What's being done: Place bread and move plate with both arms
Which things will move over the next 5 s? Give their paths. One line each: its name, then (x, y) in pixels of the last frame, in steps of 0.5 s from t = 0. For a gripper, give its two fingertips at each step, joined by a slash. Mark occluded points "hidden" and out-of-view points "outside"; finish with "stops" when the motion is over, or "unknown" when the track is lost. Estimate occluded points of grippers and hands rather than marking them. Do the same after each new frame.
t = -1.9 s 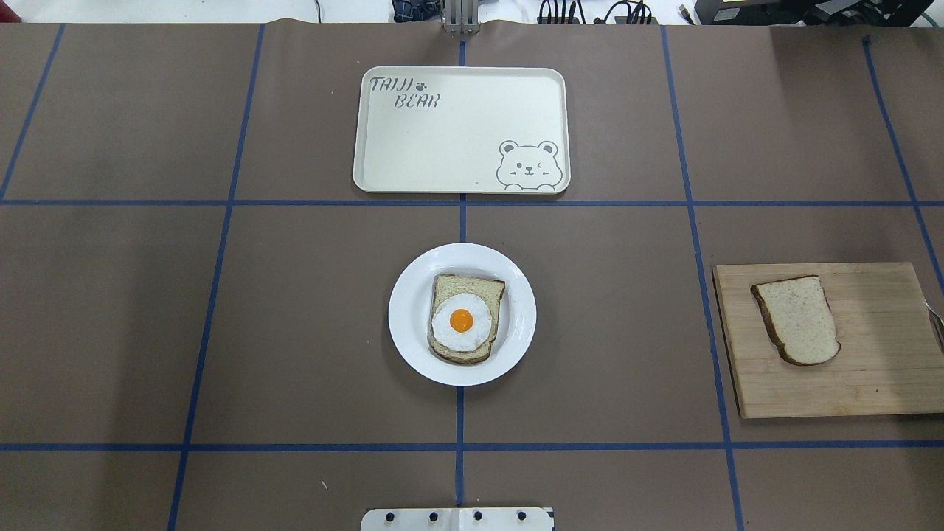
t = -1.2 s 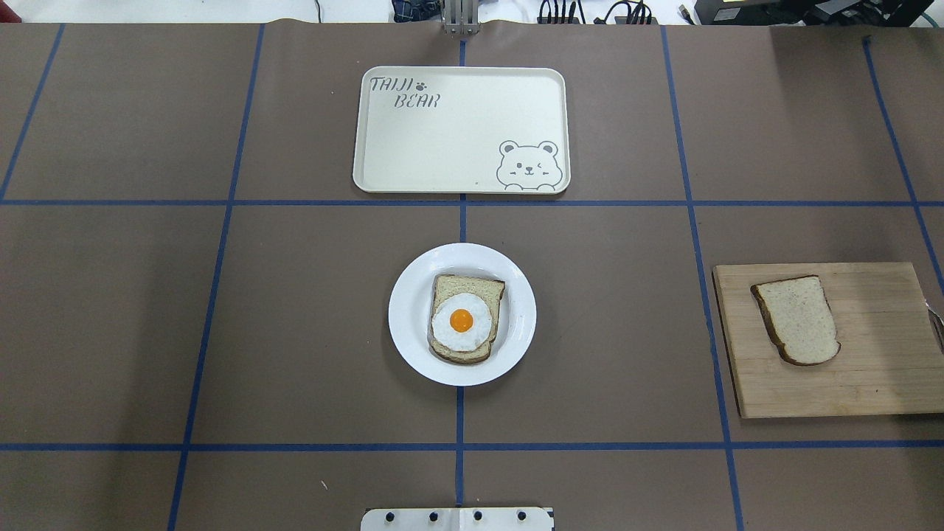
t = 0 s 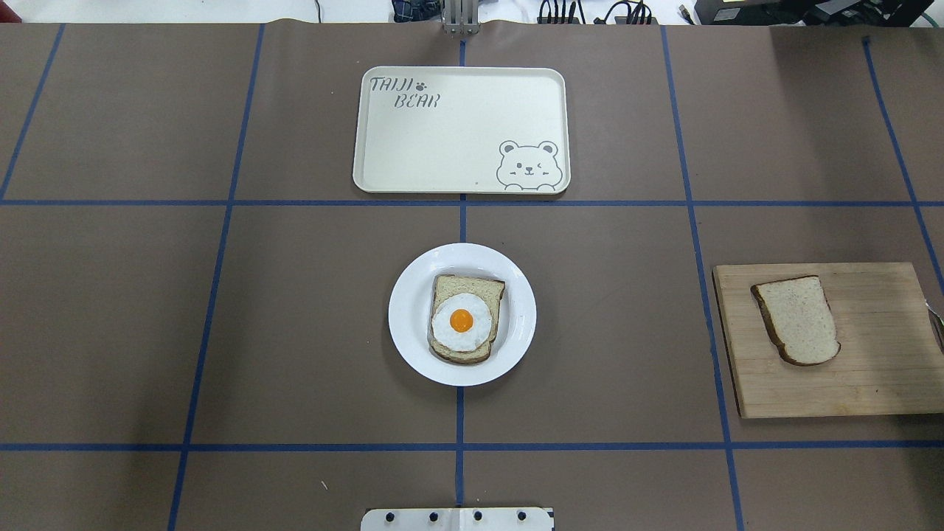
plain bread slice: (797, 319) (797, 319) (797, 319) (797, 319) (798, 320) (796, 321) (793, 320) (805, 304) (776, 268) (694, 248) (596, 281)
robot's right gripper: outside (868, 253)/(916, 254) (821, 274)/(855, 274) (807, 284)/(835, 283) (805, 292)/(830, 290) (808, 299)/(821, 298) (806, 300)/(811, 300) (818, 286)/(822, 286) (823, 244)/(825, 244) (703, 204)/(705, 206) (577, 243)/(580, 244)

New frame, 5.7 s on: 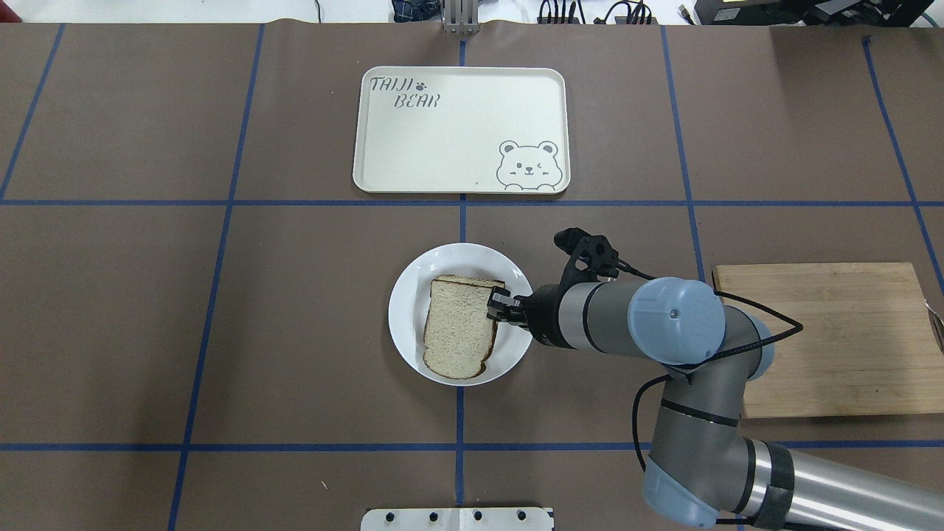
plain bread slice: (460, 327) (464, 319) (465, 310) stops
robot's left gripper: outside outside outside outside outside outside outside/(22, 162) (111, 201)/(144, 193) (274, 253)/(311, 248) (356, 298)/(394, 295) (386, 313)/(413, 311)
robot's right gripper: (493, 310)/(496, 311) (495, 296)/(499, 297) (496, 288)/(500, 289) (504, 241)/(541, 254) (623, 155)/(679, 168) (824, 153)/(882, 146) outside outside stops

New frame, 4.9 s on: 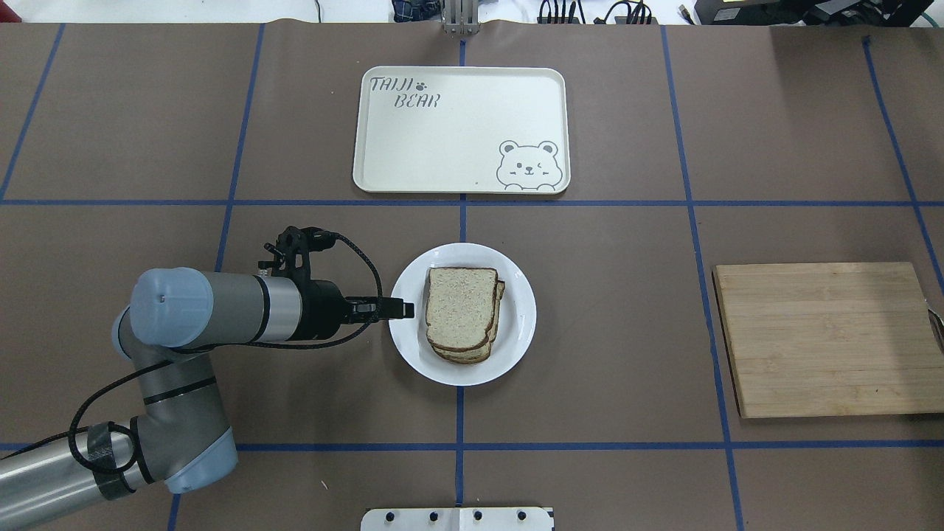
plain bread slice: (462, 308) (462, 308) (462, 308) (471, 319) (475, 333) (477, 333) (481, 297) (484, 249) (477, 182) (467, 116) (466, 87)
white round plate: (462, 314) (462, 314) (462, 314) (471, 316) (475, 317) (476, 316) (476, 284) (476, 241) (464, 176) (450, 112) (449, 86)
bread slice with fried egg: (466, 319) (466, 319) (466, 319) (475, 320) (480, 320) (479, 320) (479, 289) (479, 246) (467, 180) (453, 113) (450, 87)
robot's left gripper: (383, 311)/(414, 309) (385, 315)/(409, 313) (387, 320)/(408, 318) (409, 331)/(420, 329) (412, 333)/(414, 333) (415, 333)/(417, 332) (421, 323)/(423, 322) (422, 275)/(423, 273) (423, 212)/(424, 210) (422, 155)/(422, 153) (432, 129)/(433, 127)

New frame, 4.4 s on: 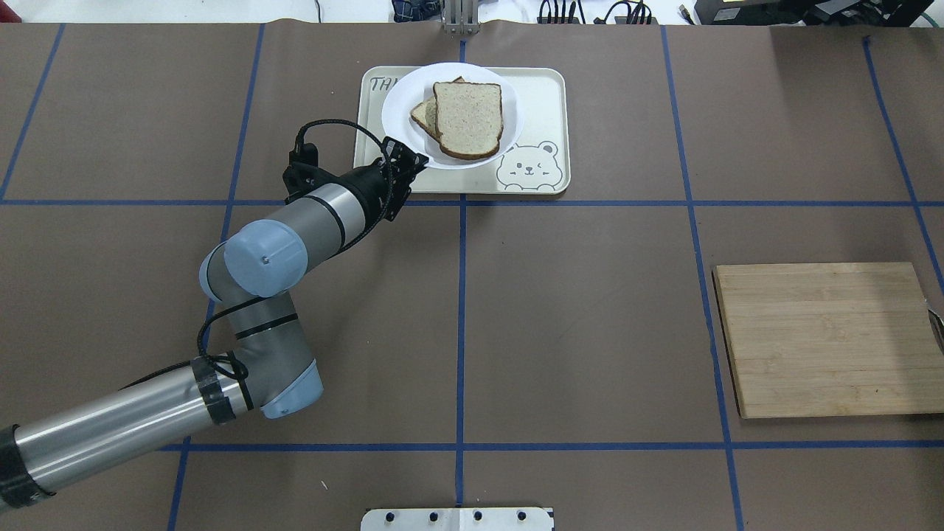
plain bread slice: (468, 119) (466, 90) (482, 101) stops
white round plate: (450, 115) (449, 88) (459, 102) (459, 110) stops
bread slice with fried egg: (453, 117) (450, 90) (460, 104) stops
robot's left gripper: (424, 161)/(424, 159) (430, 129)/(430, 127) (446, 144)/(447, 138) (443, 163)/(456, 122) (431, 194)/(456, 149) (377, 220)/(431, 208) (240, 169)/(302, 194) (20, 113)/(81, 153) outside outside outside

